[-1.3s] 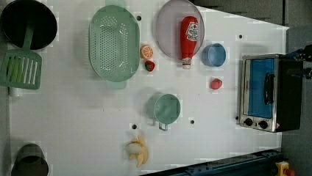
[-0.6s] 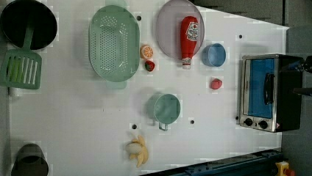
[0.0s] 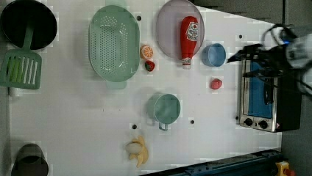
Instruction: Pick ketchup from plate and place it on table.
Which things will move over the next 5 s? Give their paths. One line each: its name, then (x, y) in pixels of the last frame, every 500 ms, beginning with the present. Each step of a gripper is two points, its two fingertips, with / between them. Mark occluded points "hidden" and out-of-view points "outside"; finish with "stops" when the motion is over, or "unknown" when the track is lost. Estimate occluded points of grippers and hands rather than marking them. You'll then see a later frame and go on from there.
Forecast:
red plush ketchup bottle: (189, 40) (189, 40) (189, 39) (189, 38) (189, 35) (195, 36) (229, 41) (253, 50) (235, 70) (217, 89) (206, 93)
black robot gripper: (227, 61)/(243, 75) (209, 55)/(223, 63) (196, 48)/(204, 52) (187, 40)/(186, 43) (184, 37)/(182, 40) (188, 38)/(186, 41) (221, 41)/(218, 45) (244, 49)/(241, 52) (226, 67)/(224, 71) (209, 86)/(206, 89) (217, 81)/(223, 90)

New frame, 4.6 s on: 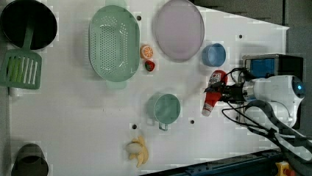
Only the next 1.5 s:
red plush ketchup bottle: (214, 91) (205, 94) (199, 95) (199, 95)
black robot gripper: (207, 88)/(204, 91) (218, 80)/(226, 90) (247, 68)/(259, 83) (278, 57)/(288, 74)

